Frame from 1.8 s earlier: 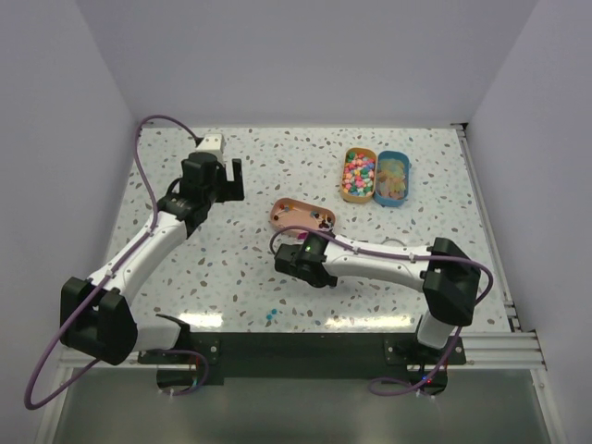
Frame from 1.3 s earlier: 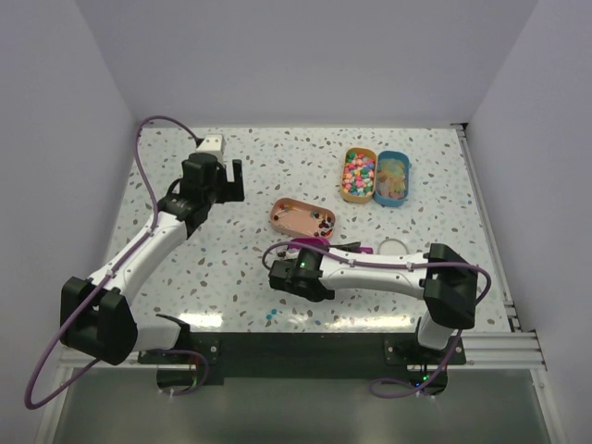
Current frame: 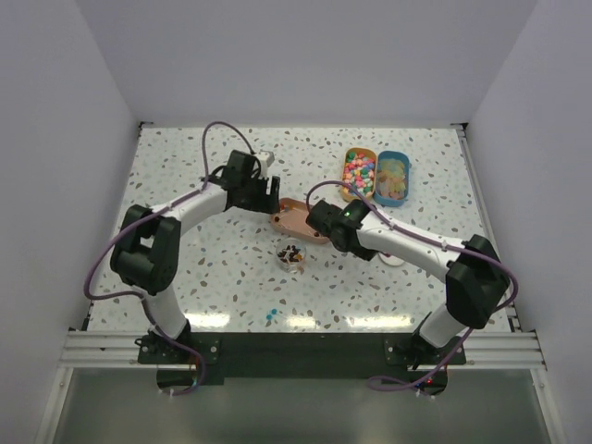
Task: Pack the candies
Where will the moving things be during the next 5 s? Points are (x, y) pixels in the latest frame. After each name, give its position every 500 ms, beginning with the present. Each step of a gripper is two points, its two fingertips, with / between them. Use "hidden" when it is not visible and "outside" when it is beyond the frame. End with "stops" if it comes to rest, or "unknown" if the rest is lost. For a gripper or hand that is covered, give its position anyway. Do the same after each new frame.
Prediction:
magenta scoop: (354, 233) (353, 231) (346, 221) (344, 215) (344, 228) (342, 237) (332, 232) (320, 221) (316, 223) (316, 219) (312, 217)
robot's left gripper: (259, 206)/(279, 210) (274, 215)/(276, 216) (277, 215)/(279, 215) (283, 215)/(285, 215) (270, 217)/(273, 217) (272, 215)/(276, 216) (260, 198)/(274, 201) (277, 197)/(289, 199) (290, 208)/(294, 208) (291, 208)/(292, 207) (288, 201)/(288, 201)
robot's right gripper: (378, 248)/(382, 241) (376, 251)/(381, 244) (375, 242)/(379, 236) (375, 240)/(380, 233) (372, 243)/(376, 237) (365, 253)/(369, 247) (360, 249)/(364, 242) (351, 243)/(354, 236) (345, 245)/(349, 238) (340, 246)/(345, 240) (334, 239)/(339, 232)

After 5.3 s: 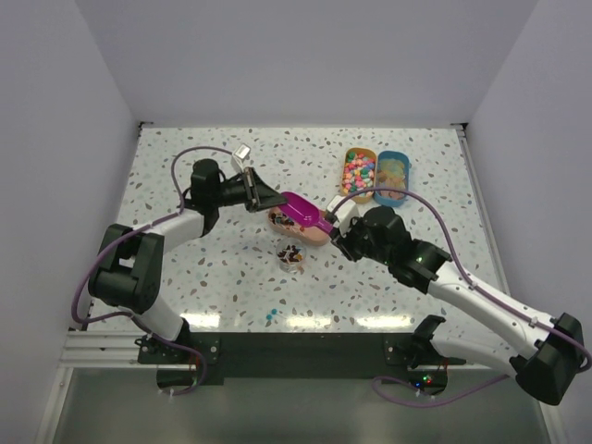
magenta scoop: (312, 216) (321, 218) (333, 223) (326, 226) (315, 225) (307, 225) (303, 224) (307, 226) (314, 227) (318, 221) (324, 241)
robot's left gripper: (287, 201)/(287, 200) (283, 209)/(288, 204) (257, 197)/(268, 196) (270, 211)/(274, 212) (271, 213)/(272, 213) (272, 215)/(273, 215) (267, 211)/(268, 211) (264, 212)/(265, 213) (261, 210)/(267, 211) (246, 187)/(271, 189) (220, 182)/(252, 184)
robot's right gripper: (333, 239)/(337, 233) (338, 235)/(342, 228) (349, 234)/(353, 227) (344, 238)/(347, 232) (329, 233)/(332, 228) (321, 235)/(325, 231) (318, 241)/(322, 236) (323, 244)/(327, 239) (331, 245)/(335, 240) (334, 240)/(338, 235) (348, 256)/(352, 250)

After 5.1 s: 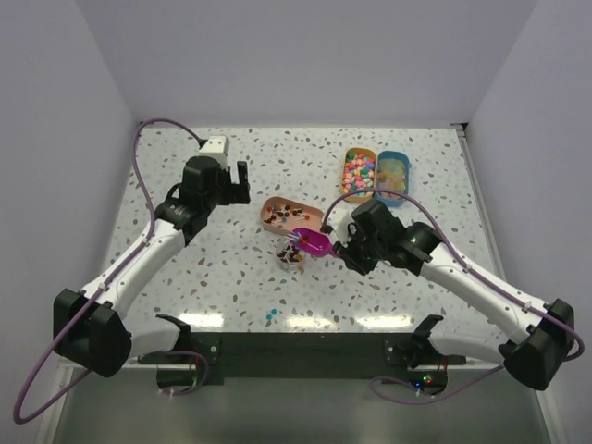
magenta scoop: (326, 248) (325, 256) (317, 258) hidden (329, 224) (330, 225) (323, 224) (314, 222) (306, 225) stops
robot's left gripper: (216, 184)/(248, 186) (210, 186)/(243, 187) (208, 184)/(241, 185) (214, 185)/(245, 187) (248, 201)/(265, 203) (257, 209)/(267, 210) (266, 213)/(269, 213) (269, 214)/(271, 214) (270, 214)/(271, 214) (269, 214)/(271, 214) (265, 212)/(266, 212)
robot's right gripper: (348, 264)/(352, 258) (352, 266)/(355, 259) (347, 262)/(349, 254) (344, 252)/(345, 244) (348, 233)/(352, 227) (347, 234)/(350, 228) (347, 231)/(351, 225) (338, 231)/(341, 225) (324, 236)/(328, 230) (323, 245)/(327, 239) (325, 241)/(328, 236)

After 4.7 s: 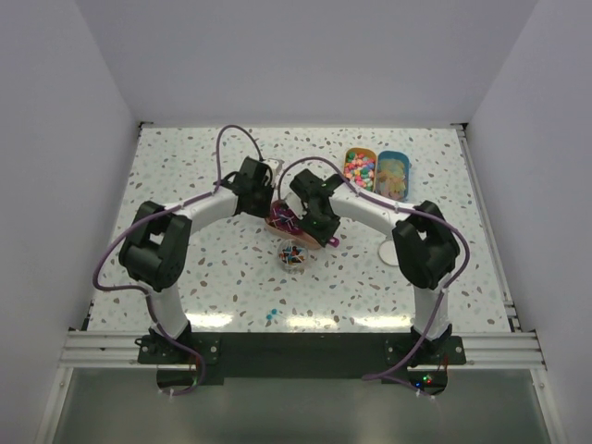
magenta scoop: (302, 226) (304, 219) (312, 215) (320, 238) (325, 255) hidden (326, 241) (356, 226) (410, 237) (447, 252) (451, 257)
robot's left gripper: (268, 213)/(269, 213) (264, 211)/(266, 212) (253, 198)/(265, 200) (209, 178)/(242, 180) (187, 185)/(223, 184) stops
robot's right gripper: (324, 243)/(328, 238) (328, 242)/(332, 237) (335, 236)/(339, 231) (350, 255)/(353, 248) (358, 267)/(360, 260) (352, 259)/(353, 251) (355, 252)/(356, 245) (373, 243)/(378, 237) (412, 245)/(420, 245) (424, 266)/(432, 270) (416, 254)/(440, 267)

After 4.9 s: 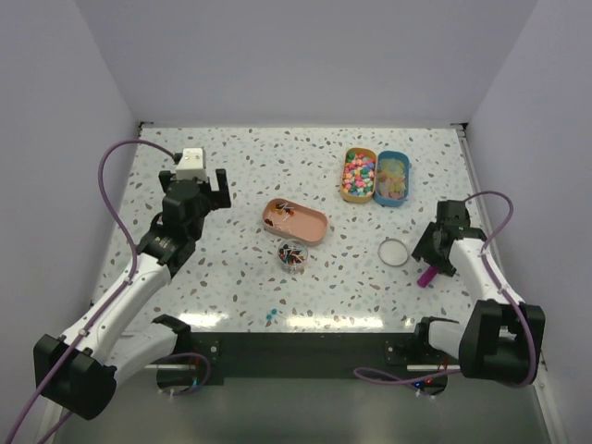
pink oval tray: (295, 221) (295, 221) (295, 220) (299, 210) (357, 161) (386, 170) (415, 179) (425, 182) stops
robot's left gripper: (187, 183)/(223, 182) (188, 183)/(224, 182) (191, 184)/(227, 184) (194, 185)/(229, 186) (195, 185)/(230, 186) (201, 187)/(235, 188) (203, 189)/(238, 191) (204, 189)/(238, 191) (206, 187)/(240, 190) (210, 188)/(243, 192) (213, 192)/(246, 197)
robot's right gripper: (419, 259)/(439, 270) (351, 216)/(373, 213) (304, 209)/(312, 203) (308, 209)/(308, 209) (389, 161)/(389, 161) (447, 188)/(447, 188) (441, 191)/(441, 191) (432, 190)/(442, 191) (427, 183)/(444, 186) (404, 245)/(418, 248) (404, 252)/(408, 253)

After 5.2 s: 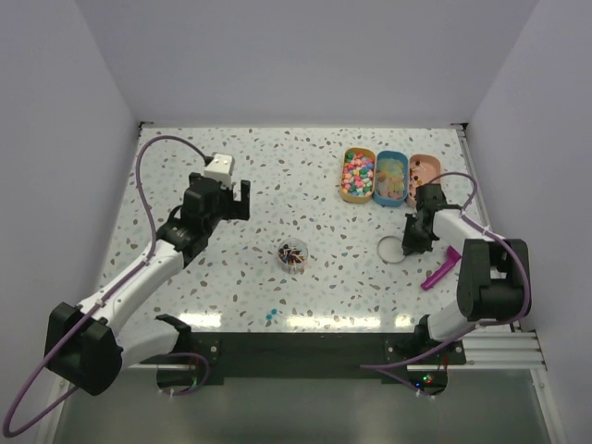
round jar lid: (391, 249) (362, 232) (337, 222) (332, 221) (331, 224) (317, 211) (297, 192) (286, 188) (278, 186) stops
robot's left gripper: (215, 193)/(248, 199) (245, 193)/(274, 200) (300, 209)/(319, 219) (307, 216)/(319, 222) (313, 219)/(318, 221) (317, 218)/(317, 218) (285, 192)/(285, 192) (272, 188)/(272, 188) stops
robot's right gripper: (405, 253)/(405, 253) (382, 232)/(382, 232) (351, 221)/(351, 221) (346, 220)/(346, 220) (345, 222)/(345, 222) (334, 223)/(345, 222) (321, 204)/(346, 192) (297, 203)/(314, 181) (285, 197)/(292, 168) (284, 199)/(286, 167) (281, 198)/(277, 168)

